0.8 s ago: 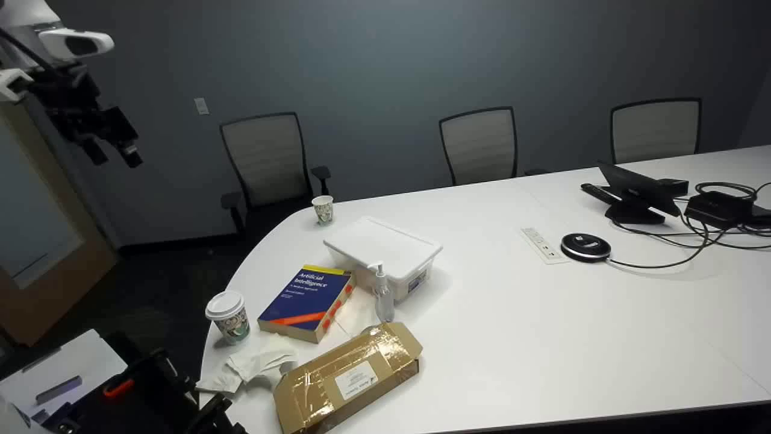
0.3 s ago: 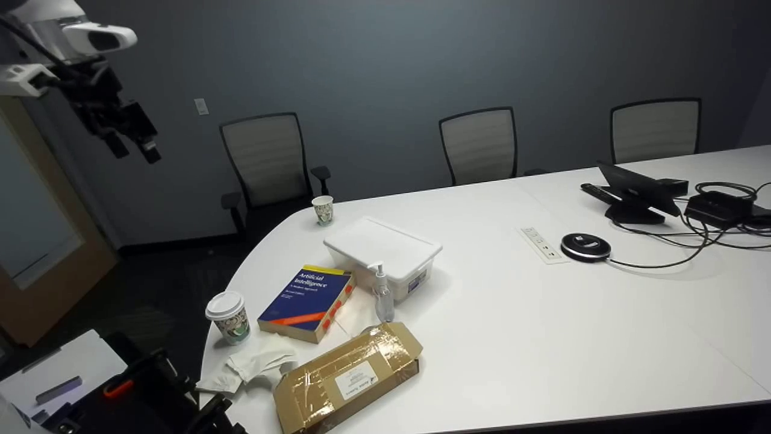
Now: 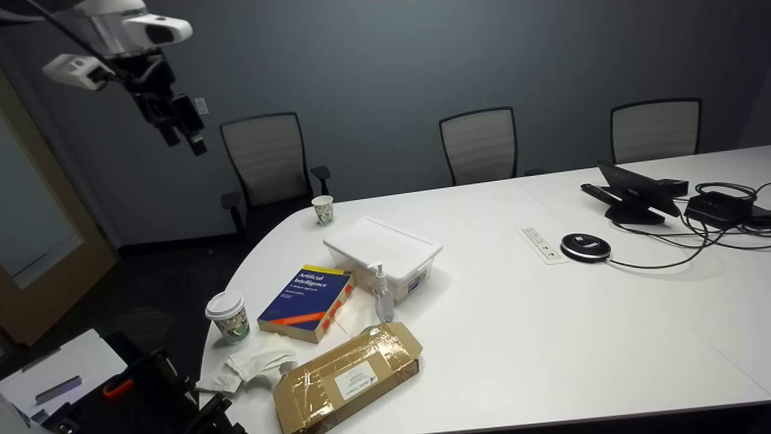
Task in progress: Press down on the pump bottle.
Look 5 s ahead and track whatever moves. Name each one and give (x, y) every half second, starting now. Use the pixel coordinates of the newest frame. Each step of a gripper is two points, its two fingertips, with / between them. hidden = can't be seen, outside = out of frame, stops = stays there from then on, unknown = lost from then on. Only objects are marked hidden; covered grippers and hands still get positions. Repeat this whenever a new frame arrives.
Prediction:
gripper: (205, 151)/(180, 143) (304, 151)/(283, 141) (351, 177)/(331, 164) (370, 209)/(354, 193) (384, 226)/(368, 207) (385, 228)/(369, 209) (375, 241)/(363, 223) (380, 247)/(370, 230) (386, 251)/(381, 243) (382, 254)/(382, 254) (380, 260)/(380, 259)

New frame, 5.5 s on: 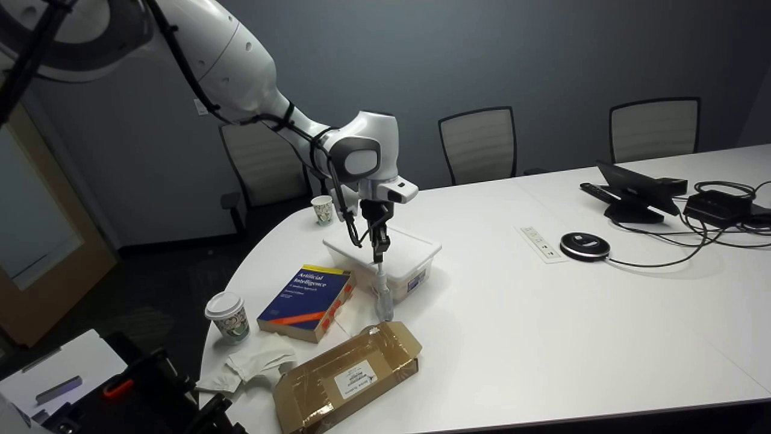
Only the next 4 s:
gripper: (379, 261)/(379, 261) (382, 261)/(381, 261) (381, 262)/(381, 262) (377, 265)/(376, 265) (377, 264)/(377, 264) (375, 262)/(375, 262) (377, 262)/(377, 261) (381, 251)/(381, 250) (388, 229)/(384, 224)

